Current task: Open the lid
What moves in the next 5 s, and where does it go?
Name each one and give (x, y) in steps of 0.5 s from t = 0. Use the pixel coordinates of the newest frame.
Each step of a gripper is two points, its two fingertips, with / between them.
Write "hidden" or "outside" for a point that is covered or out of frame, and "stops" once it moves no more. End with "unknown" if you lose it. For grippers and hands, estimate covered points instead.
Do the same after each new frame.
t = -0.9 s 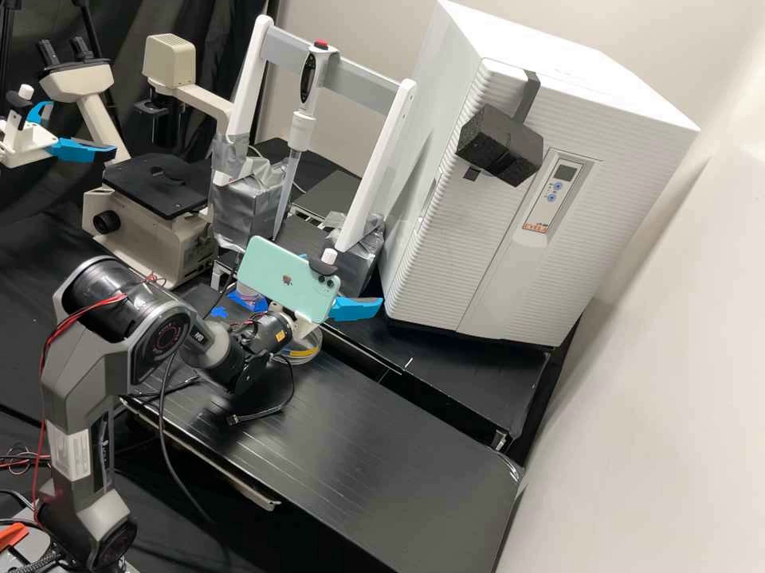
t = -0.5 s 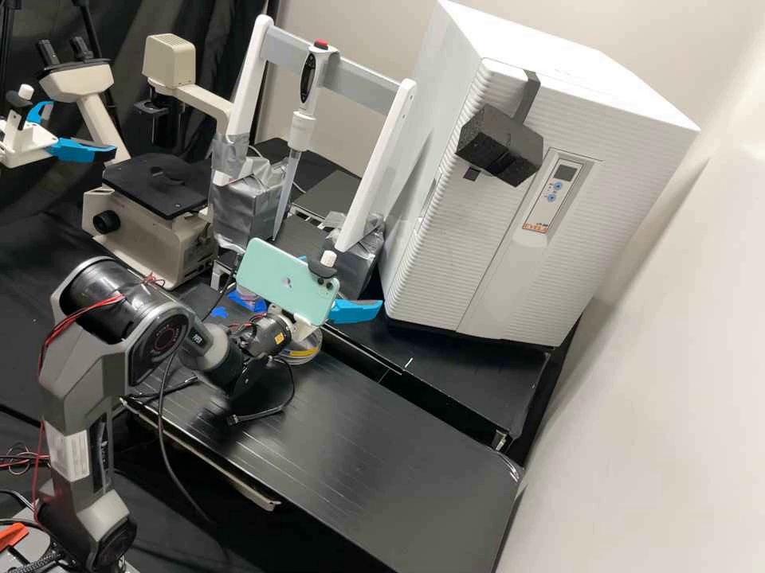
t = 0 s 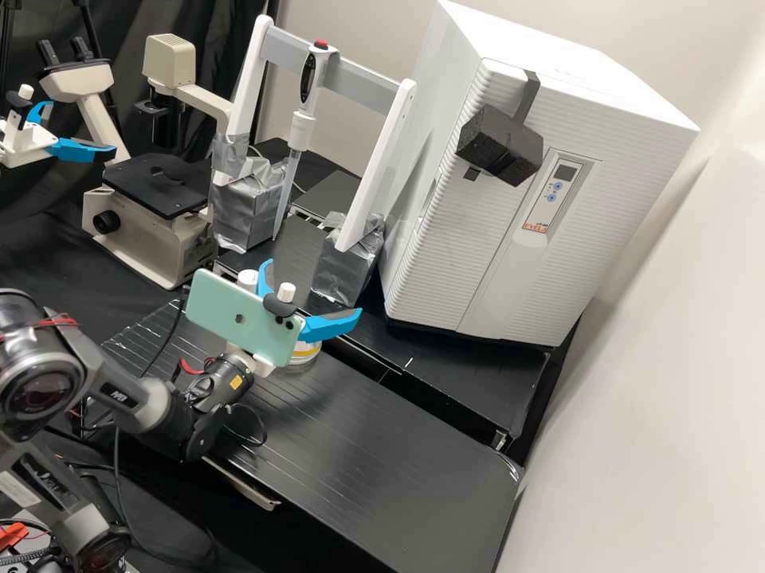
clear petri dish lid with blue mark: (292, 333) (292, 333) (292, 333) (292, 333) (292, 333) (290, 331) (290, 322) (316, 340) (342, 368) (348, 378) (347, 379)
robot's right gripper: (367, 316)/(304, 277) (345, 343)/(282, 305) (339, 351)/(277, 316) (336, 346)/(292, 320) (335, 345)/(291, 320) (337, 350)/(294, 323) (337, 345)/(294, 319) (351, 350)/(309, 318) (392, 402)/(357, 360) (397, 416)/(346, 358) (400, 411)/(348, 354)

